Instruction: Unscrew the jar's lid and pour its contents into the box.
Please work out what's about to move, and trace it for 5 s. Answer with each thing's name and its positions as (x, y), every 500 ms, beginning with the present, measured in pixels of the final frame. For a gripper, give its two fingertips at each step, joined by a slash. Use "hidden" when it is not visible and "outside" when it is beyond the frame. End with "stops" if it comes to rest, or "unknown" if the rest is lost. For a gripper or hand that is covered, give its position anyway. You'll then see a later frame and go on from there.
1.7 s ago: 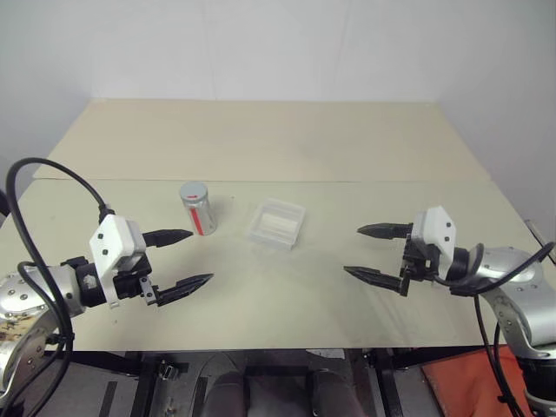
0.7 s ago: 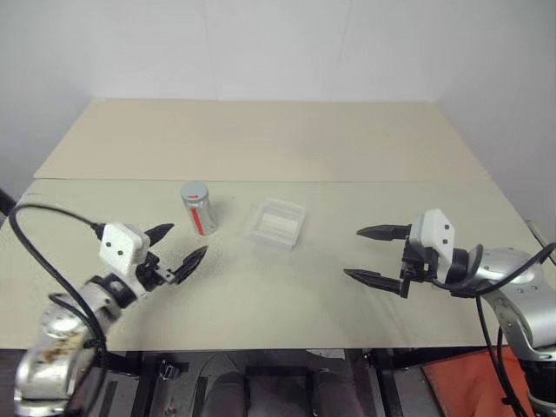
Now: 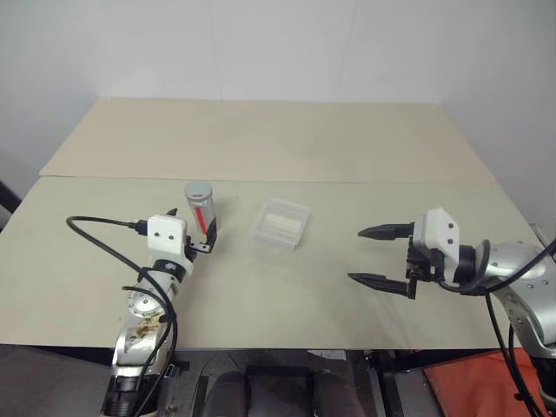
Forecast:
silver jar with red stripe: (201, 210) (201, 210) (201, 210) (201, 210) (206, 210) (212, 207) (235, 218) (263, 229) (272, 227) (272, 230) (269, 234)
grey lid with red mark: (195, 191) (195, 191) (195, 191) (195, 191) (202, 190) (207, 187) (232, 195) (262, 205) (271, 204) (271, 207) (268, 211)
left gripper: (177, 208)/(215, 216) (180, 204)/(219, 210) (183, 200)/(222, 203) (186, 196)/(225, 197) (191, 192)/(219, 192) (200, 188)/(225, 191) (238, 198)/(252, 211) (277, 208)/(282, 230) (286, 206)/(290, 230) (286, 209)/(289, 234) (284, 215)/(287, 240)
right gripper: (357, 234)/(347, 275) (360, 233)/(350, 274) (364, 232)/(353, 273) (367, 232)/(355, 273) (367, 232)/(356, 273) (366, 228)/(354, 270) (335, 211)/(323, 255) (290, 190)/(277, 234) (273, 182)/(257, 220) (268, 186)/(257, 220) (261, 193)/(259, 223)

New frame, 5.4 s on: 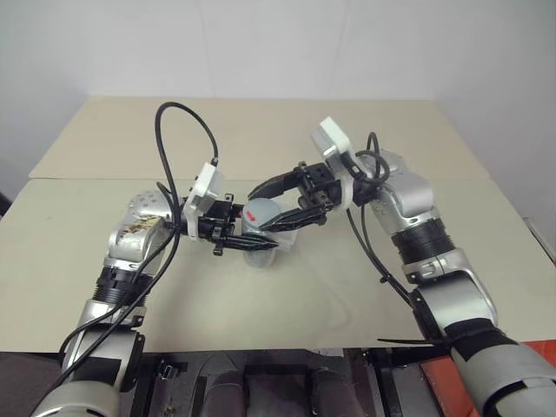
grey lid with red mark: (261, 214) (255, 209) (256, 208) (257, 207) (254, 206) (252, 205) (259, 203) stops
left gripper: (278, 219)/(279, 244) (274, 213)/(277, 237) (273, 211)/(277, 236) (274, 210)/(278, 234) (271, 209)/(275, 233) (269, 209)/(273, 233) (275, 207)/(280, 230) stops
right gripper: (248, 197)/(259, 228) (263, 192)/(259, 235) (260, 187)/(249, 229) (257, 183)/(240, 219) (275, 181)/(256, 214) (302, 179)/(283, 210) (275, 179)/(258, 218) (258, 177)/(238, 210) (291, 183)/(270, 215) (323, 188)/(303, 219) (293, 182)/(273, 218)

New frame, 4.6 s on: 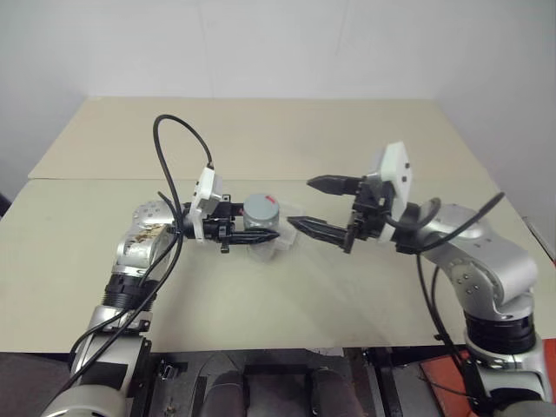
right gripper: (307, 182)/(287, 219) (289, 182)/(270, 218) (272, 182)/(254, 217) (279, 185)/(261, 222) (279, 183)/(261, 222) (266, 178)/(246, 212) (286, 183)/(267, 216) (295, 185)/(274, 218) (272, 184)/(251, 218) (266, 185)/(246, 215) (262, 186)/(246, 210)

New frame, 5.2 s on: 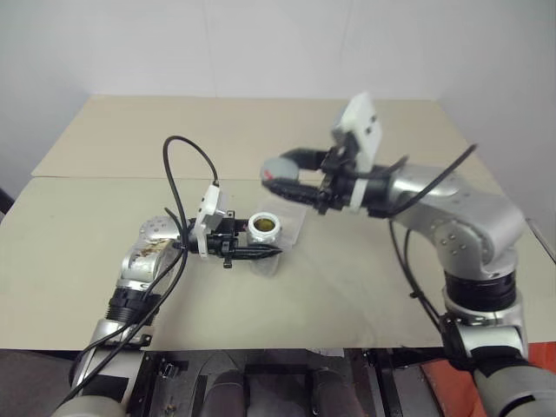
silver jar with red stripe: (264, 244) (255, 227) (242, 207) (246, 178) (266, 178) (254, 172) (233, 161) (210, 172) (217, 202) stops
grey lid with red mark: (280, 172) (330, 184) (352, 229) (358, 240) stops
left gripper: (280, 227)/(283, 250) (269, 210)/(275, 233) (252, 189)/(261, 210) (258, 154)/(266, 173) (279, 168)/(288, 180) (261, 159)/(275, 172) (233, 140)/(252, 156) (199, 157)/(224, 160) (205, 189)/(235, 192) (200, 216)/(236, 227) (184, 225)/(214, 247)
right gripper: (276, 158)/(261, 182) (329, 171)/(313, 191) (360, 215)/(340, 231) (364, 216)/(344, 242) (359, 207)/(341, 236) (357, 205)/(339, 234) (356, 204)/(338, 233) (357, 204)/(338, 233) (354, 208)/(335, 238) (353, 215)/(334, 245) (359, 228)/(341, 259)

